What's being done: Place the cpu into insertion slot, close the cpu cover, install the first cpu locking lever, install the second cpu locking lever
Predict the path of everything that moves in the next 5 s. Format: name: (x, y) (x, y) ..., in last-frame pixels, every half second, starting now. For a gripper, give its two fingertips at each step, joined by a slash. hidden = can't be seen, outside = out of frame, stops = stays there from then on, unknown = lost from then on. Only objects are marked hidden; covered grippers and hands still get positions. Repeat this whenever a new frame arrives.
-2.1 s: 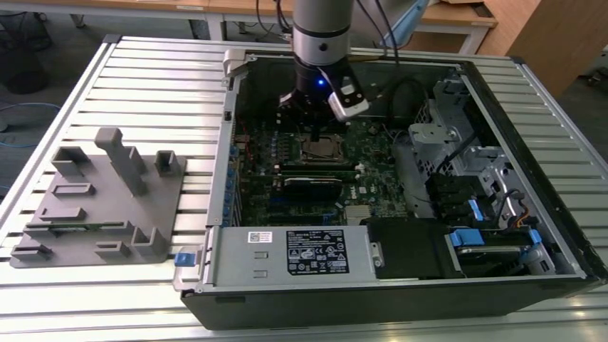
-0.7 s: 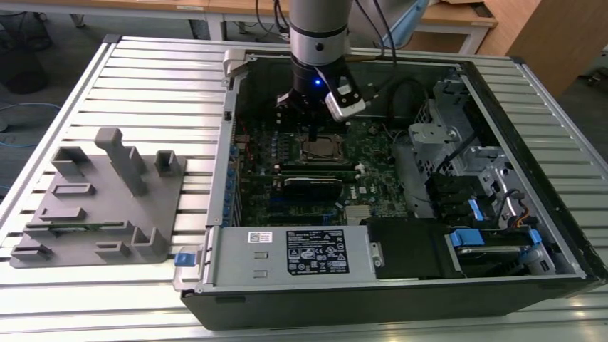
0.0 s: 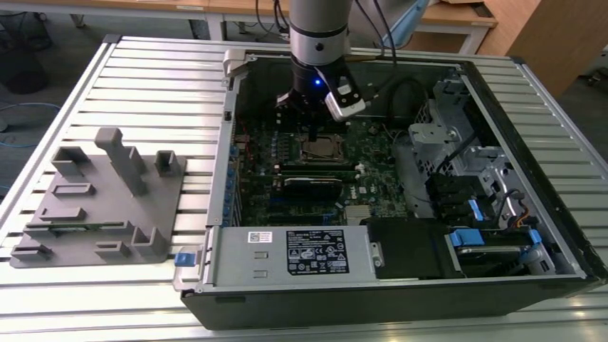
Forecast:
gripper: (313, 148)/(313, 148) (311, 148)/(311, 148) (309, 148)/(308, 148) (308, 148)/(308, 148) (308, 147)/(308, 147) (308, 146)/(308, 146) (308, 146)/(308, 146) (307, 146)/(307, 146) (302, 146)/(302, 146) (298, 146)/(298, 146) (295, 146)/(295, 146)

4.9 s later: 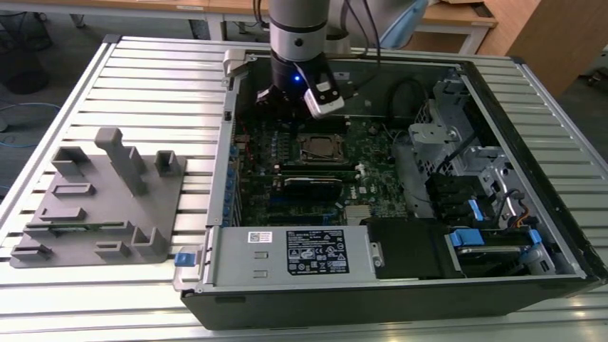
gripper: (296, 146)/(296, 146) (292, 146)/(292, 146) (291, 146)/(291, 146) (292, 143)/(291, 143) (292, 140)/(292, 140) (292, 139)/(292, 139) (289, 139)/(289, 139) (288, 136)/(288, 136) (287, 131)/(287, 131) stops

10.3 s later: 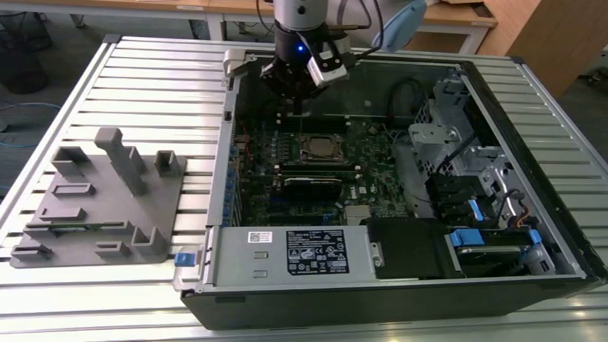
metal cpu locking lever: (301, 124) (311, 126) (316, 126) stops

